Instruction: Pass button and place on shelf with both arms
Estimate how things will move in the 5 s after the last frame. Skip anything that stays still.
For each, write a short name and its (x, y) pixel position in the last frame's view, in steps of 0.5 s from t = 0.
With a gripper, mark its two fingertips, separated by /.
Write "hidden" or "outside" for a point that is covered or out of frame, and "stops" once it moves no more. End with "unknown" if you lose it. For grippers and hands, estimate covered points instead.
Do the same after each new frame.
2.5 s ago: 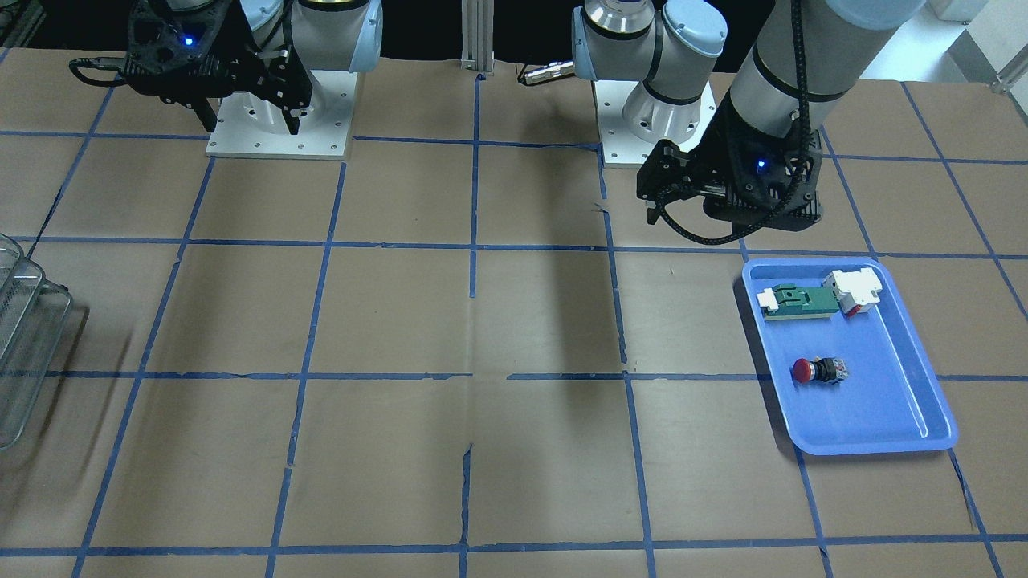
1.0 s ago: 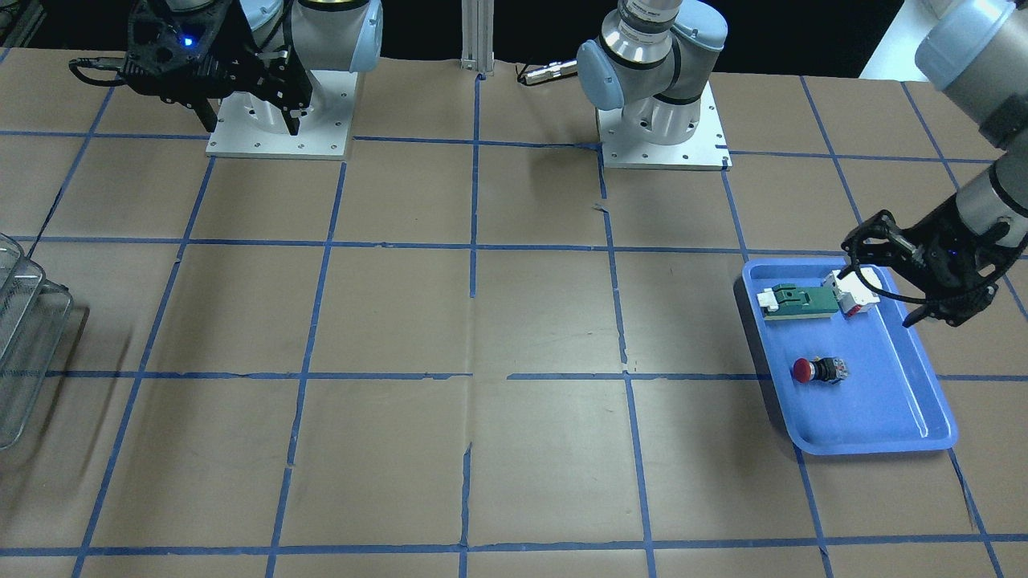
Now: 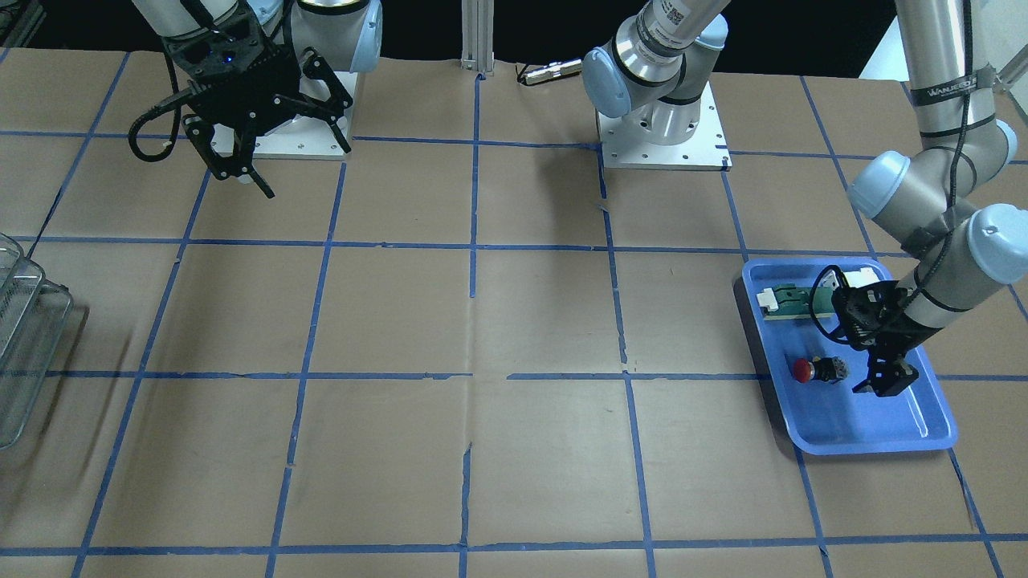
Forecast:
red push button: (821, 369) (821, 369) (818, 368) (787, 360) (756, 351) (717, 340) (602, 307) (465, 233) (415, 197) (397, 179) (397, 171)
robot's left gripper: (856, 390)/(834, 339) (844, 394)/(824, 344) (841, 393)/(826, 354) (842, 385)/(834, 363) (824, 381)/(818, 356) (728, 364)/(726, 338) (590, 320)/(594, 293) (474, 253)/(478, 226) (426, 213)/(428, 185) (423, 210)/(424, 182) (424, 201)/(424, 173)
robot's right gripper: (343, 150)/(273, 190) (332, 164)/(273, 222) (323, 161)/(272, 225) (351, 165)/(314, 232) (358, 161)/(322, 228) (358, 162)/(323, 229) (356, 162)/(321, 229) (347, 162)/(315, 228) (342, 158)/(306, 226) (351, 144)/(318, 213) (358, 130)/(330, 197)

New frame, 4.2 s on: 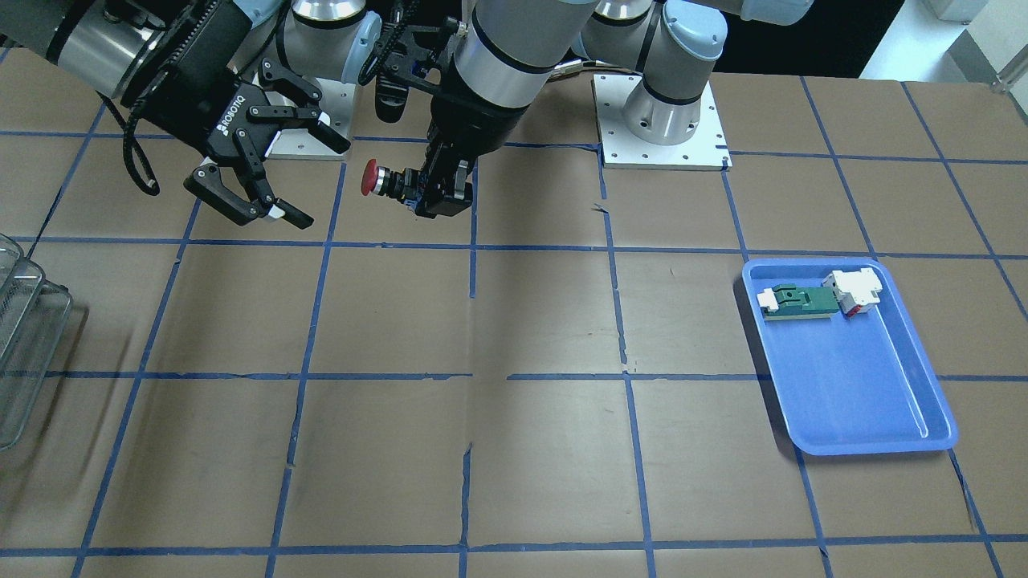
red push button: (397, 183) (397, 175) (397, 169) (397, 168) (397, 162) (399, 154) (402, 146) (400, 146) (394, 153) (377, 163) (314, 183)
robot's left gripper: (424, 212)/(424, 184) (423, 206)/(423, 178) (424, 201)/(424, 173) (424, 200)/(425, 172) (424, 193)/(424, 165) (426, 185)/(427, 158) (429, 179)/(429, 152) (430, 179)/(430, 152) (437, 186)/(436, 139) (457, 184)/(454, 123) (575, 182)/(552, 121)
robot's right gripper: (346, 151)/(311, 221) (353, 136)/(321, 205) (368, 126)/(343, 192) (382, 119)/(361, 185) (393, 115)/(375, 181) (399, 113)/(383, 178) (403, 130)/(394, 168) (402, 138)/(396, 164) (399, 140)/(393, 166) (390, 146)/(384, 172) (318, 173)/(306, 199)

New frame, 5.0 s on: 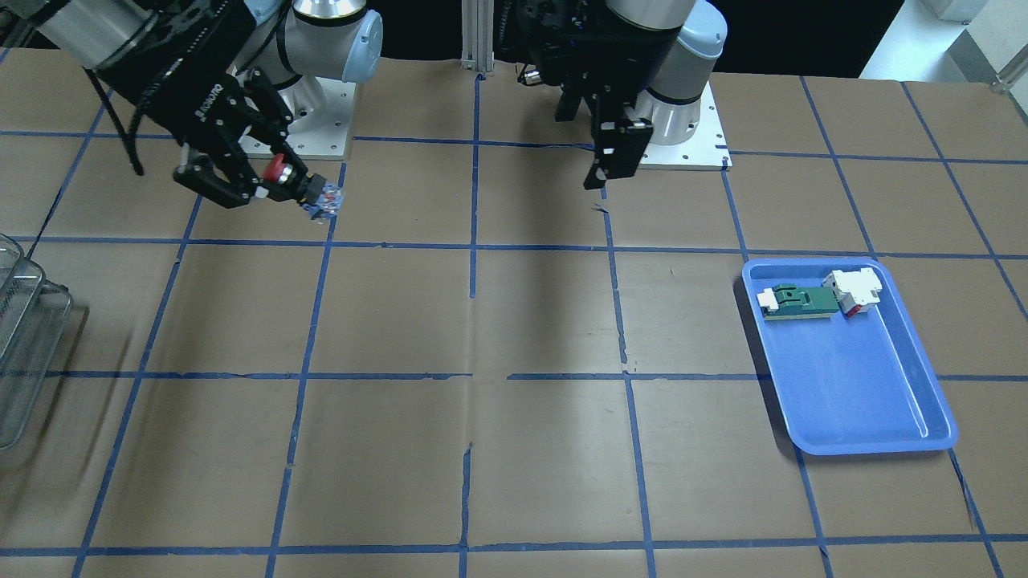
red push button: (304, 186) (151, 188) (13, 189) hidden hidden hidden hidden hidden hidden hidden hidden
robot's left gripper: (589, 185)/(563, 123) (736, 200)/(669, 155) (771, 193)/(689, 174) (769, 193)/(687, 178) (771, 207)/(689, 200) (770, 209)/(689, 208) (767, 211)/(687, 210) (764, 211)/(685, 212) (765, 209)/(685, 210) (764, 208)/(684, 208) (756, 206)/(678, 206)
robot's right gripper: (304, 175)/(291, 201) (150, 185)/(126, 208) outside outside outside outside outside outside outside outside (86, 138)/(2, 146)

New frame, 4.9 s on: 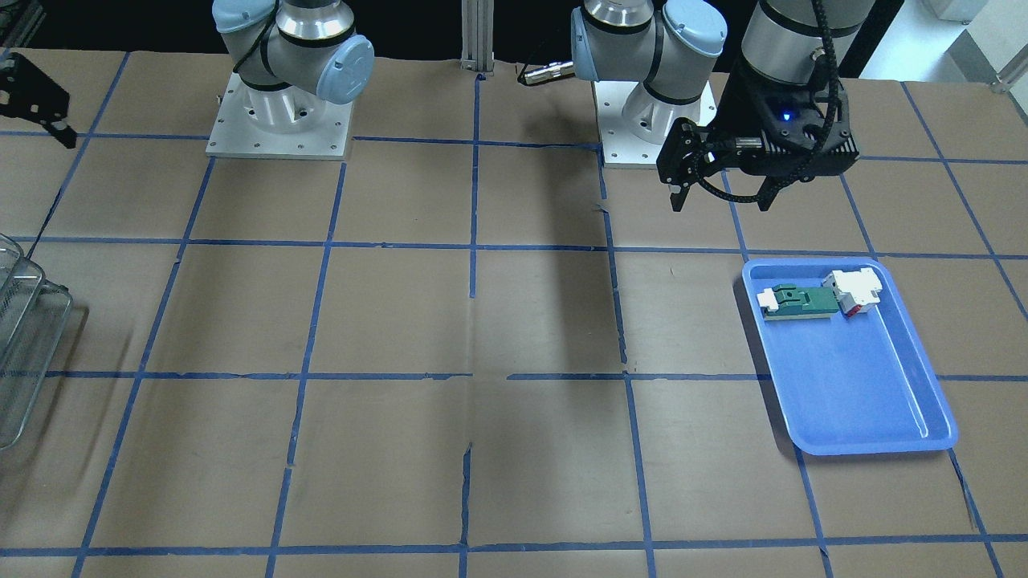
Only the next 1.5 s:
robot's right gripper: (64, 142)/outside (202, 129)/(122, 124) (289, 135)/(214, 129) (293, 129)/(218, 123)

